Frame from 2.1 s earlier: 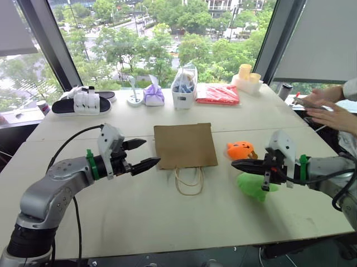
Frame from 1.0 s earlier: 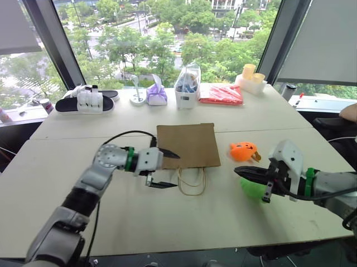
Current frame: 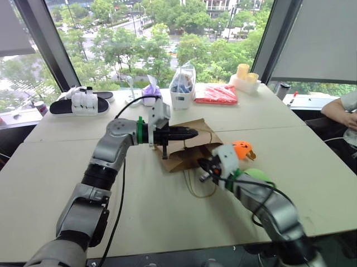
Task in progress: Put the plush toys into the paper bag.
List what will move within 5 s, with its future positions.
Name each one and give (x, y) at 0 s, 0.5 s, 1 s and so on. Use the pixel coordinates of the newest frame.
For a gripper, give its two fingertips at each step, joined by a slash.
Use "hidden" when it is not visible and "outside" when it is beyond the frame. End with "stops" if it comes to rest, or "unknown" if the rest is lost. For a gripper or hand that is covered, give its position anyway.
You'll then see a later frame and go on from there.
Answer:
brown paper bag: (189, 146) (185, 143) (184, 144) (187, 149) (187, 149) (185, 149) (184, 153) (183, 151) stops
green plush toy: (255, 183) (255, 183) (254, 183) (255, 184) (251, 184) (229, 166) (189, 158) (175, 152) stops
orange plush toy: (241, 151) (241, 151) (241, 151) (241, 151) (241, 151) (241, 151) (241, 151) (241, 151) (241, 151) (238, 145) (223, 151)
left gripper: (197, 132)/(198, 134) (190, 91)/(191, 93) (187, 88)/(188, 90) (191, 120)/(192, 122) (190, 118)/(191, 121) (187, 117)/(189, 119) (193, 121)/(194, 123) (191, 121)/(192, 123) (188, 120)/(189, 122) (188, 118)/(190, 120) (189, 115)/(190, 117)
right gripper: (197, 162)/(199, 160) (187, 158)/(189, 157) (206, 173)/(215, 166) (240, 192)/(261, 176) (244, 186)/(259, 175) (226, 165)/(234, 160) (187, 159)/(194, 153) (196, 156)/(207, 146) (233, 152)/(252, 139) (234, 146)/(244, 140) (223, 154)/(230, 149)

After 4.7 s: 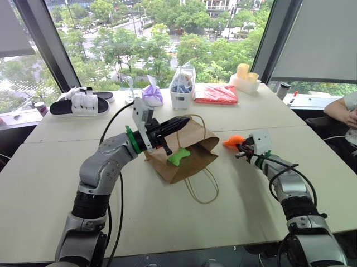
brown paper bag: (182, 150) (181, 148) (182, 146) (182, 146) (182, 146) (183, 147) (188, 148) (192, 153) stops
orange plush toy: (236, 144) (214, 156) (196, 144) (193, 143) (192, 143) (192, 144) (193, 144) (195, 145) (196, 146) (196, 145) hidden
left gripper: (189, 117)/(190, 120) (189, 113)/(190, 115) (190, 113)/(191, 115) (188, 112)/(189, 114) (188, 112)/(189, 114) (187, 112)/(188, 114) (177, 102)/(178, 104) (173, 120)/(174, 121) (157, 128)/(165, 138) (160, 142)/(171, 158) (175, 146)/(188, 166)
right gripper: (235, 145)/(243, 140) (214, 160)/(222, 155) (191, 147)/(198, 141) (186, 152)/(201, 138) (203, 173)/(220, 162) (214, 178)/(221, 172) (218, 140)/(220, 138) (218, 132)/(219, 131) (245, 118)/(261, 112) (234, 136)/(244, 132) (211, 149)/(213, 148)

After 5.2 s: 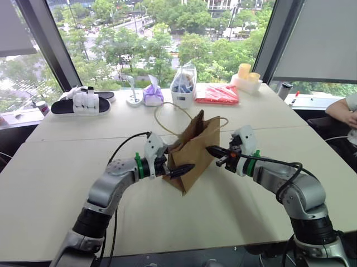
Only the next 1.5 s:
brown paper bag: (192, 152) (197, 151) (205, 146) (209, 164)
left gripper: (181, 145)/(195, 165) (186, 147)/(189, 150) (190, 139)/(192, 141) (196, 151)/(197, 154)
right gripper: (205, 148)/(207, 147) (218, 149)/(219, 148) (259, 161)/(261, 160) (270, 170)/(272, 168)

